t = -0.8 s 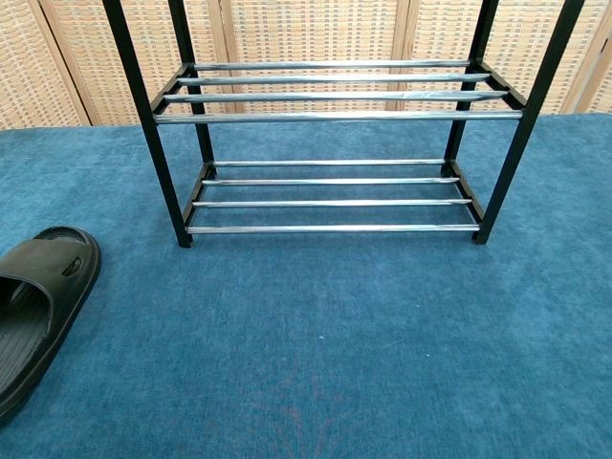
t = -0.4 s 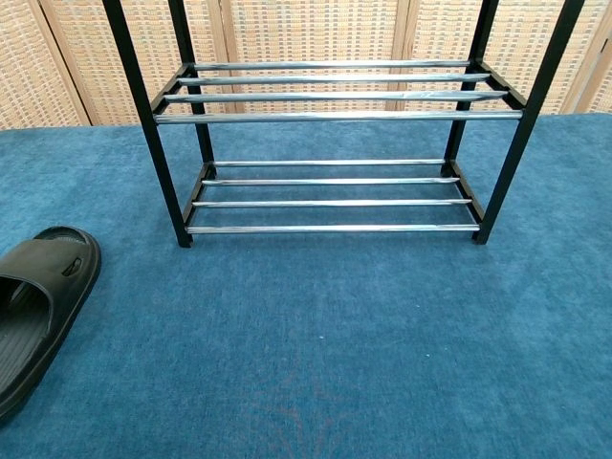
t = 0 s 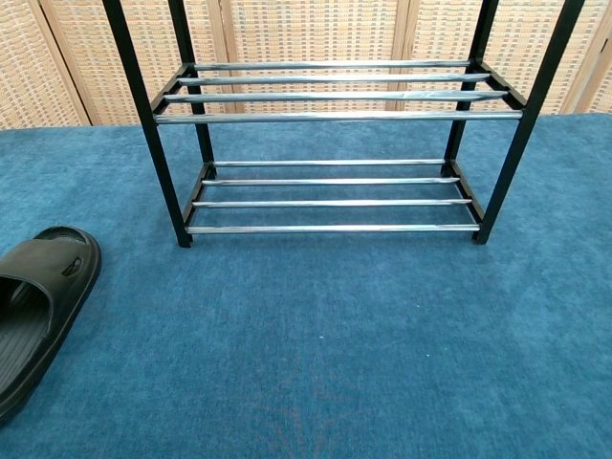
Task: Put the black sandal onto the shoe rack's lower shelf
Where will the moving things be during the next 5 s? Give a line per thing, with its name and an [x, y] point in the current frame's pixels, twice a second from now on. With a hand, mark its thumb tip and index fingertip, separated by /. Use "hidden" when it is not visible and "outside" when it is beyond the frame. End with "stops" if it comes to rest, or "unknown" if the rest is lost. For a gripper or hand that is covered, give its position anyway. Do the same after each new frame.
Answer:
black sandal: [29, 317] [29, 317] [29, 317] [26, 319] [32, 314] [111, 321] [185, 313] [228, 243] [236, 198] [239, 191] [236, 187]
five-fingered robot hand: outside [0, 359]/[25, 329] [0, 368]/[66, 336] [0, 375]/[63, 362] [0, 368]/[59, 360] [52, 387]/[134, 387] [108, 383]/[204, 390] [169, 298]/[252, 297] [188, 247]/[268, 241] [193, 238]/[271, 232] [194, 230]/[271, 221]

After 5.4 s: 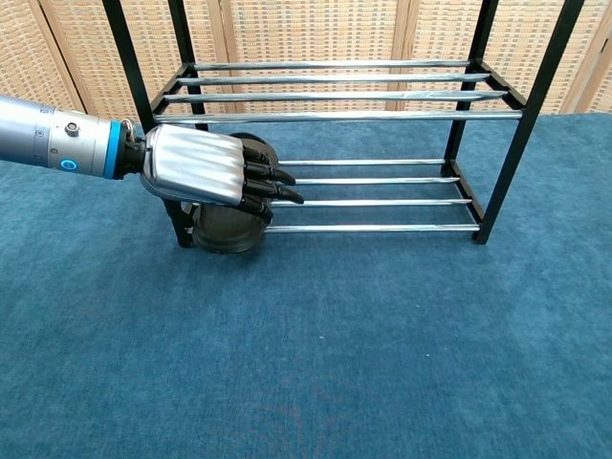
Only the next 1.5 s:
five-fingered robot hand: [193, 232]/[272, 219] [190, 237]/[273, 229] [135, 249]/[221, 232] [0, 220]/[14, 196]

